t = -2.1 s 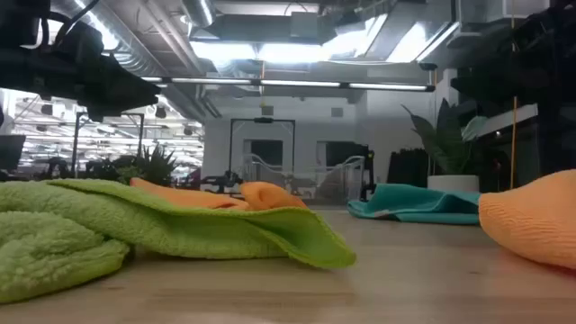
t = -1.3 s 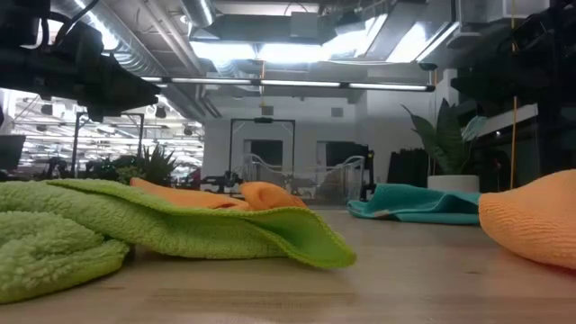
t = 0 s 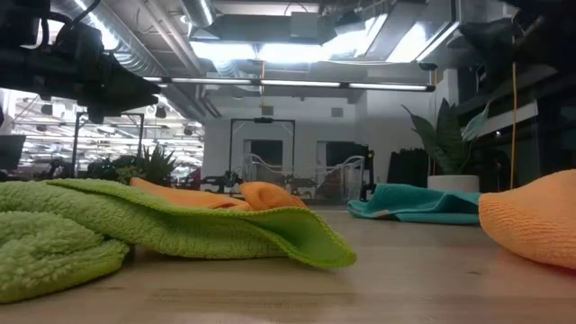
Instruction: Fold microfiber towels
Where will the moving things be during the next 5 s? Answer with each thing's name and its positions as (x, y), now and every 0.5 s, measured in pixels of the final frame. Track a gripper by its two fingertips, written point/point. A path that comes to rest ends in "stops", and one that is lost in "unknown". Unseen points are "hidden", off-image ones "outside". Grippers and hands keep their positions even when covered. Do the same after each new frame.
robot's left gripper: (158, 98)/(160, 89) (158, 91)/(160, 80) (158, 71)/(159, 57) (158, 53)/(156, 36) (188, 22)/(186, 4) (205, 95)/(203, 88) (204, 115)/(204, 110) (189, 139)/(189, 137) (189, 161)/(188, 159) (181, 199)/(177, 200) (184, 217)/(183, 220)
robot's right gripper: outside/(459, 24) outside/(462, 10) outside/(428, 7) outside/(341, 20) (301, 11)/(298, 47) (282, 81)/(282, 104) (285, 173)/(289, 174) (288, 195)/(295, 191) stops

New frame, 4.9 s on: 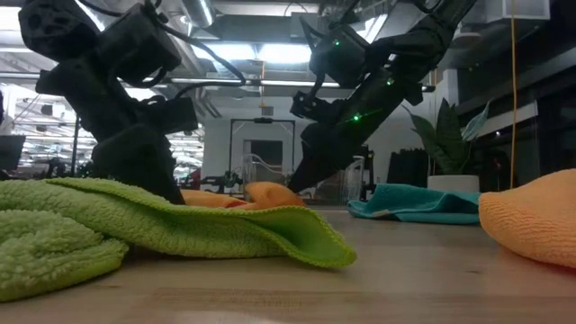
orange microfiber towel: (223, 201) (225, 201) (227, 201) (228, 197) (230, 187) (232, 177) (263, 147) (239, 131) (204, 123) (178, 144) (163, 170)
robot's left gripper: (184, 218)/(182, 222) (189, 213)/(189, 214) (191, 212)/(191, 211) (204, 201)/(204, 200) (205, 199)/(205, 199) (215, 147)/(215, 147) (224, 3)/(224, 3) (198, 14)/(198, 14) (95, 18)/(95, 18) (75, 53)/(75, 53) (92, 68)/(93, 64)
robot's right gripper: (287, 194)/(294, 191) (297, 215)/(303, 209) (294, 215)/(301, 210) (294, 215)/(301, 210) (294, 214)/(301, 210) (306, 177)/(306, 177) (322, 50)/(322, 50) (317, 37)/(317, 37) (315, 56)/(315, 57) (306, 92)/(306, 92) (311, 94)/(310, 103)

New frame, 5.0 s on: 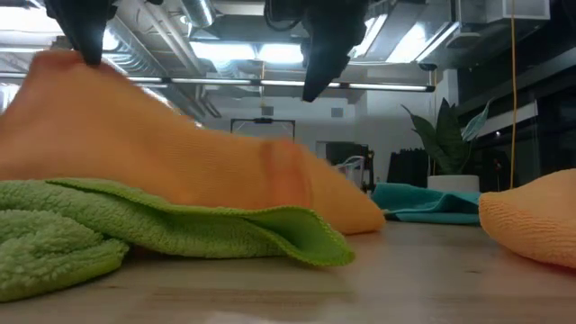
orange microfiber towel: (162, 168) (171, 190) (176, 200) stops
robot's left gripper: (92, 68)/(93, 64) (92, 69)/(96, 64) outside outside (113, 12)/outside outside outside outside (158, 7)/outside (143, 48)/(136, 35) (49, 159)/(44, 149)
robot's right gripper: (310, 94)/(309, 101) (343, 98)/(340, 107) (409, 88)/(401, 97) (429, 6)/(421, 19) (413, 55)/(409, 76) (355, 66)/(351, 84) (311, 73)/(315, 109) (283, 117)/(291, 148) (278, 198)/(303, 202) (315, 229)/(334, 224) (321, 228)/(323, 228)

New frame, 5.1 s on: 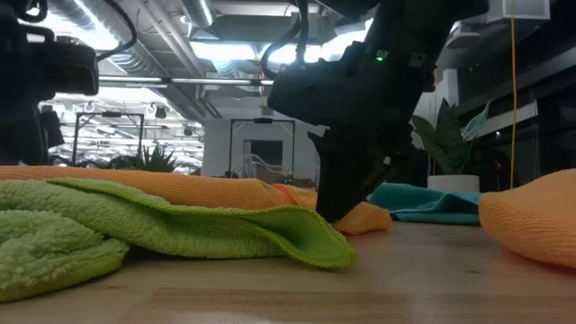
orange microfiber towel: (178, 202) (178, 202) (179, 201) (181, 194) (194, 158) (234, 123) (233, 131) (226, 150) (210, 153) (222, 130) (217, 139)
robot's left gripper: (43, 171)/(37, 163) (50, 204)/(45, 200) (66, 208)/(62, 205) (86, 176)/(86, 176) (117, 44)/(117, 44) outside (151, 16)/(151, 16) (135, 69)/(135, 69) (74, 78)/(74, 78) (141, 21)/(141, 21) (105, 65)/(105, 65)
robot's right gripper: (322, 228)/(323, 228) (322, 229)/(322, 229) (318, 228)/(318, 228) (321, 194)/(321, 194) (322, 62)/(322, 62) outside (344, 37)/(344, 37) (341, 68)/(341, 68) (350, 60)/(350, 60) (329, 41)/(329, 41) (336, 70)/(336, 70)

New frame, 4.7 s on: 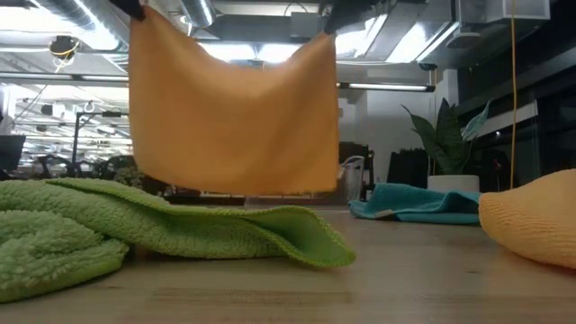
orange microfiber towel: (234, 119) (206, 153) (190, 172) (194, 176) (208, 195) (205, 213) (205, 213) (205, 213) (200, 213) (188, 211) (180, 211)
robot's left gripper: (140, 18)/(140, 18) (75, 75)/(75, 75) (41, 109)/(41, 109) (67, 127)/(67, 127) (84, 154)/(84, 154) (84, 157)/(86, 159) (103, 85)/(104, 80) (61, 79)/(62, 69) (67, 64)/(69, 51) (67, 66)/(68, 53) (71, 69)/(73, 57)
robot's right gripper: (327, 33)/(327, 33) (347, 74)/(347, 74) (364, 102)/(364, 102) (349, 136)/(349, 136) (342, 173)/(343, 172) (330, 170)/(340, 170) (261, 93)/(269, 110) (303, 137)/(318, 144) (296, 203)/(313, 207) (287, 213)/(300, 214) (253, 172)/(265, 180)

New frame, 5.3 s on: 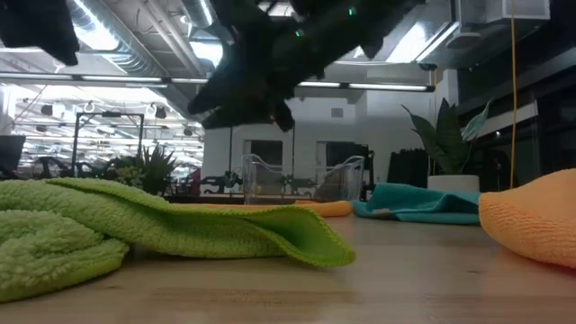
orange microfiber towel: (180, 211) (180, 211) (180, 211) (180, 211) (180, 211) (180, 211) (180, 211) (173, 212) (141, 221) (134, 228) (166, 232)
green microfiber towel: (144, 230) (144, 230) (260, 234) (405, 238) (455, 228) (495, 220) stops
robot's left gripper: (76, 60)/(77, 48) (104, 29)/(106, 15) (118, 28)/(120, 16) (121, 27)/(124, 14) (119, 25)/(122, 11) (117, 24)/(120, 10) (116, 8)/outside (134, 4)/outside (134, 5)/outside (132, 7)/outside (129, 9)/outside
robot's right gripper: (190, 111)/(203, 125) (68, 132)/(92, 150) (114, 238)/(143, 239) (445, 280)/(422, 264) outside (424, 120)/(418, 126) (111, 106)/(136, 126) (51, 149)/(80, 158) (32, 216)/(64, 223) outside (240, 223)/(244, 228)

